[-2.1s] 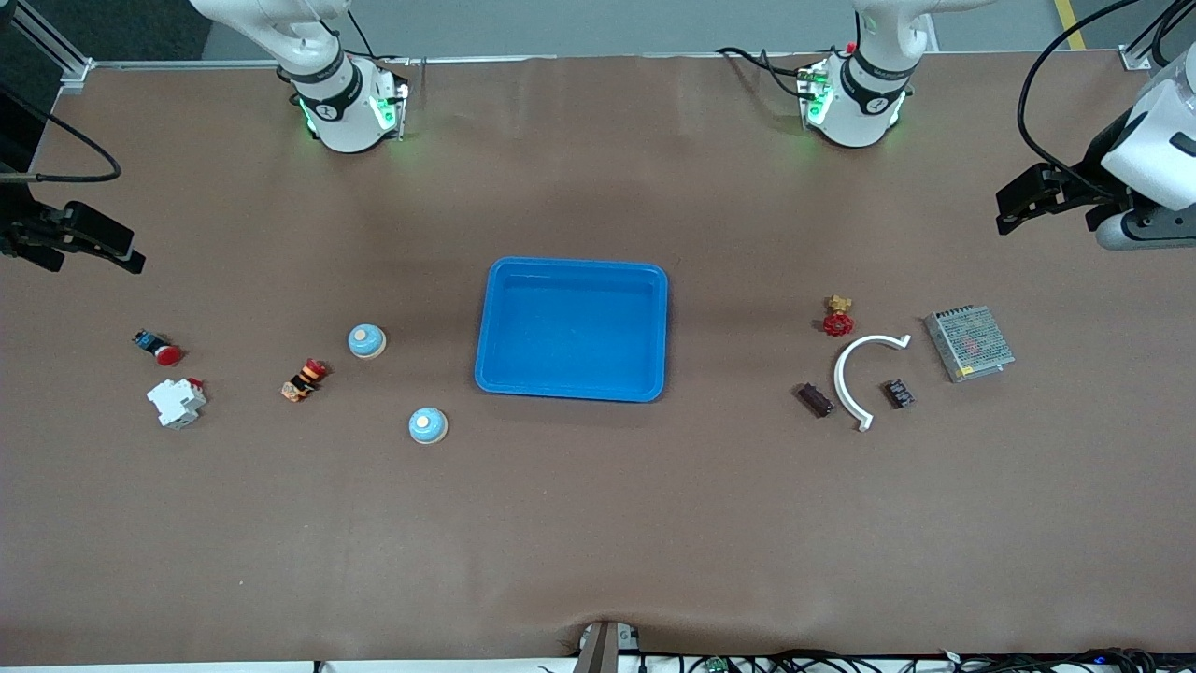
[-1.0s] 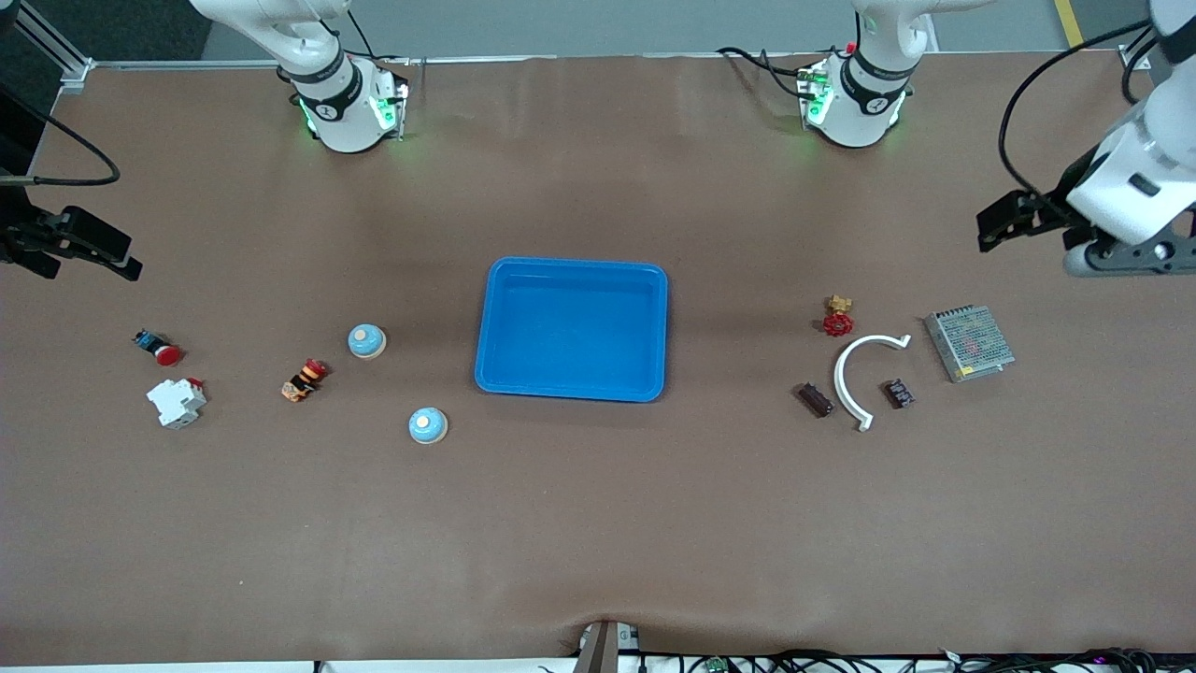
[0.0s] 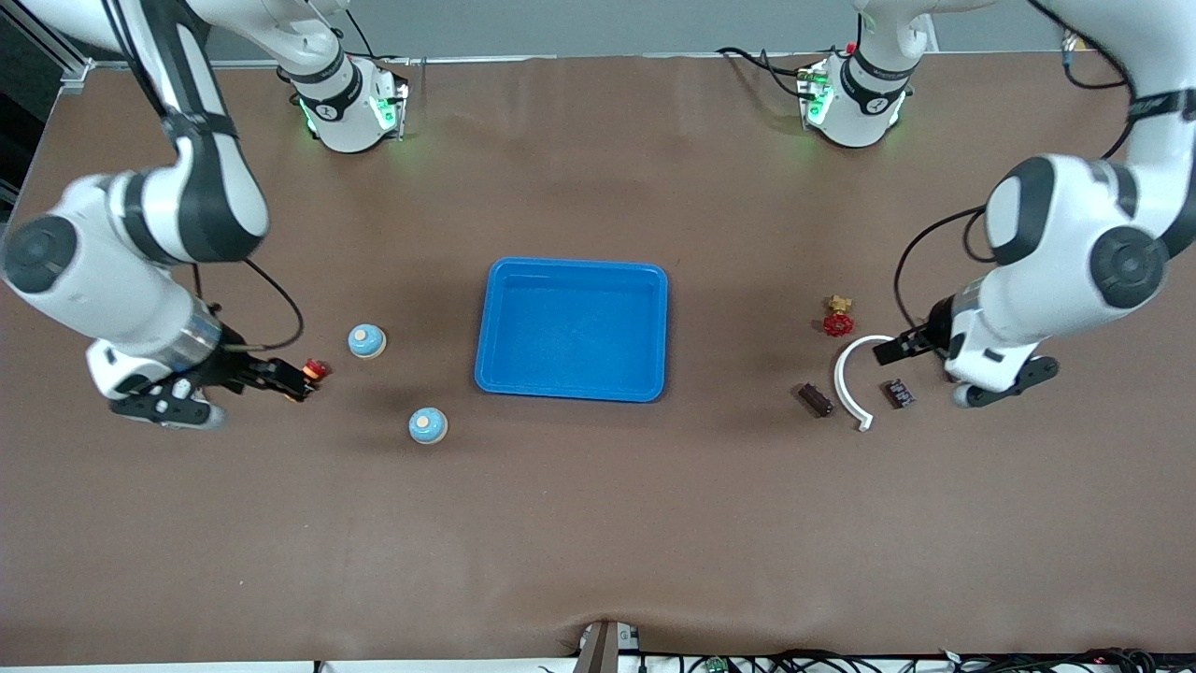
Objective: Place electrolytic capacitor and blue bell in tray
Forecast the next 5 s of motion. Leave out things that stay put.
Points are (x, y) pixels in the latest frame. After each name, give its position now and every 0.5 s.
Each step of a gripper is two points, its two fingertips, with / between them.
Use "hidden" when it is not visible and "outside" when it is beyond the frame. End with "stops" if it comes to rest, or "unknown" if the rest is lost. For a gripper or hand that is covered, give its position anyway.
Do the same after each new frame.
blue bell: (428, 426) (428, 426) (428, 426) (428, 426) (428, 426) (430, 421) (435, 408) (460, 361) (492, 330) (507, 314) (518, 305)
robot's left gripper: (879, 357)/(929, 335) (814, 392)/(854, 361) (806, 401)/(839, 373) (804, 408)/(826, 388) (806, 406)/(818, 395) (782, 402)/(793, 392) (732, 376)/(743, 365) (661, 343)/(672, 332) (634, 326)/(645, 315) (623, 320)/(633, 310) (613, 311)/(624, 300)
robot's right gripper: (245, 390)/(301, 397) (352, 427)/(401, 440) (379, 433)/(426, 446) (388, 430)/(434, 443) (396, 426)/(442, 438) (408, 426)/(440, 433) (415, 411)/(447, 419) (438, 361)/(472, 371) (482, 325)/(513, 334) (490, 313)/(520, 321) (503, 303)/(532, 310)

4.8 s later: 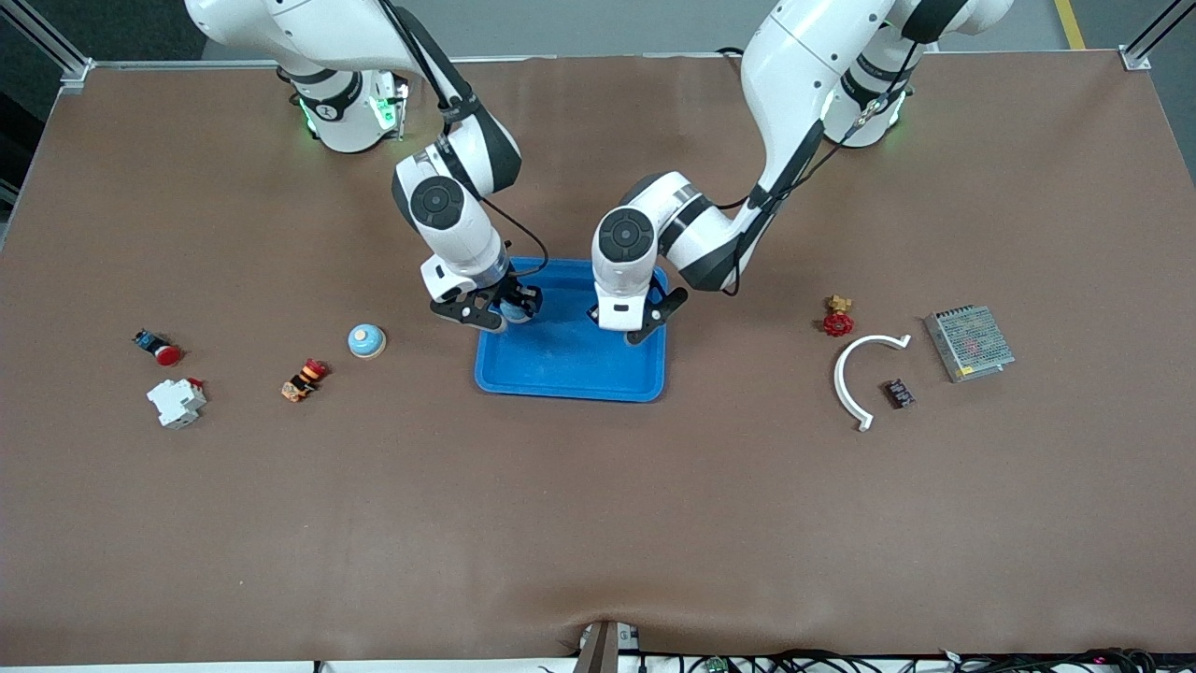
blue bell: (366, 340) (366, 340) (366, 340) hidden hidden (366, 340) (366, 340) (366, 340) (381, 341) (429, 341) (477, 349)
robot's left gripper: (613, 311)/(624, 301) (604, 320)/(629, 297) (650, 358)/(685, 321) (755, 400)/(793, 362) (822, 411)/(861, 376) (855, 421)/(895, 389) (891, 416)/(933, 390) (879, 401)/(912, 381) (889, 394)/(904, 385) (883, 402)/(899, 393) (818, 401)/(832, 389)
robot's right gripper: (500, 304)/(530, 312) (506, 303)/(535, 311) (504, 296)/(546, 310) (456, 314)/(504, 326) (360, 346)/(408, 352) (337, 345)/(383, 346) (335, 343)/(381, 344) (343, 341)/(383, 341) (350, 342)/(381, 343) (397, 338)/(429, 345) (469, 341)/(499, 353)

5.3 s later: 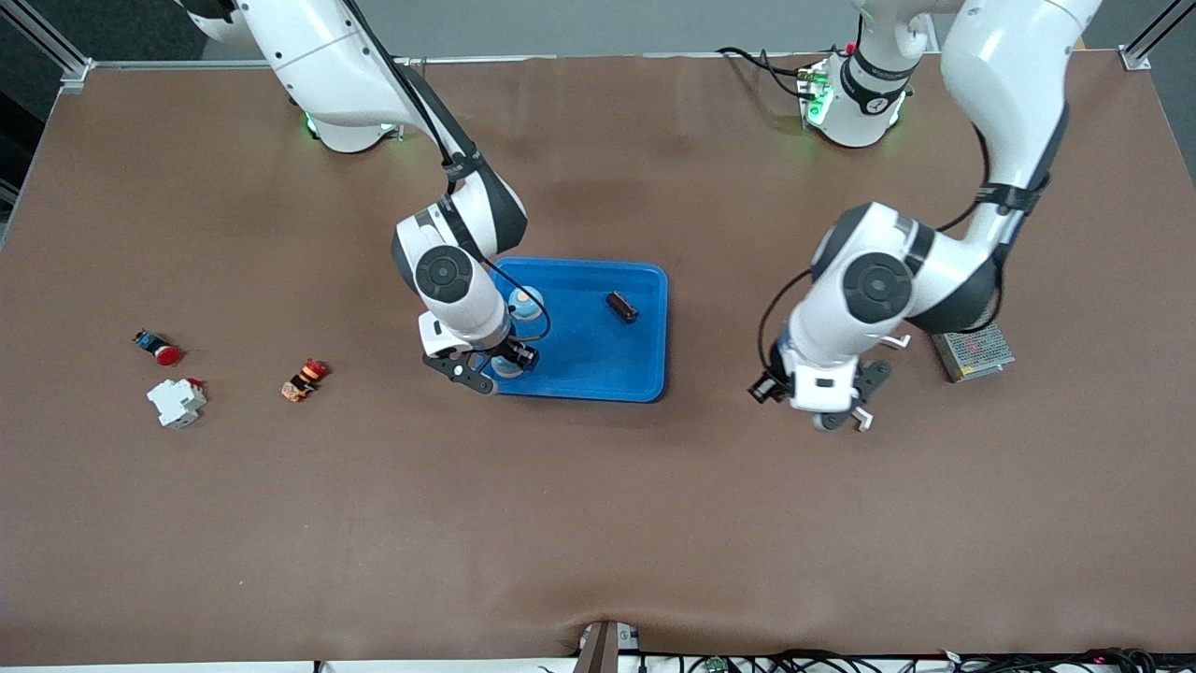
robot's left gripper: (760, 391)/(774, 378) (687, 379)/(699, 365) (640, 350)/(651, 336) (620, 350)/(629, 335) (617, 351)/(626, 337) (614, 379)/(636, 346) (678, 424)/(713, 386) (753, 441)/(798, 407) (834, 423)/(889, 392) (894, 392)/(960, 367) (952, 329)/(1024, 310)
robot's right gripper: (496, 351)/(525, 365) (505, 348)/(534, 362) (507, 348)/(535, 361) (501, 345)/(538, 363) (467, 338)/(512, 360) (342, 364)/(393, 379) (224, 356)/(282, 364) (112, 309)/(178, 314) (40, 263)/(114, 268) (30, 243)/(106, 248) (22, 229)/(100, 234)

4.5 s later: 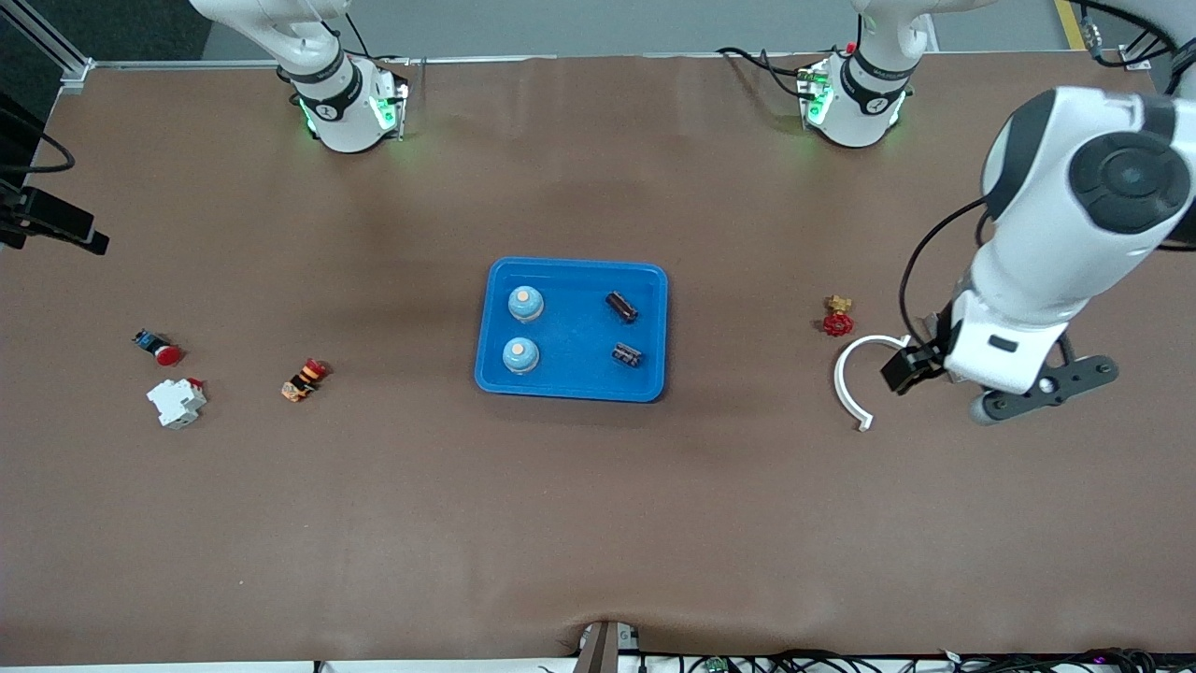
robot's left gripper: (900, 388)/(967, 363) (954, 323)/(1026, 305) (974, 251)/(1049, 241) (978, 214)/(1052, 206) (968, 206)/(1043, 199) (973, 205)/(1049, 197) (973, 219)/(1049, 211) (986, 225)/(1063, 216) stops
robot's right gripper: (27, 241)/(104, 246) (23, 229)/(100, 234) (25, 227)/(103, 232) (29, 228)/(106, 233) (27, 238)/(105, 242) (1, 264)/(83, 268) outside/(81, 270) (3, 266)/(84, 269) (14, 267)/(95, 270) stops

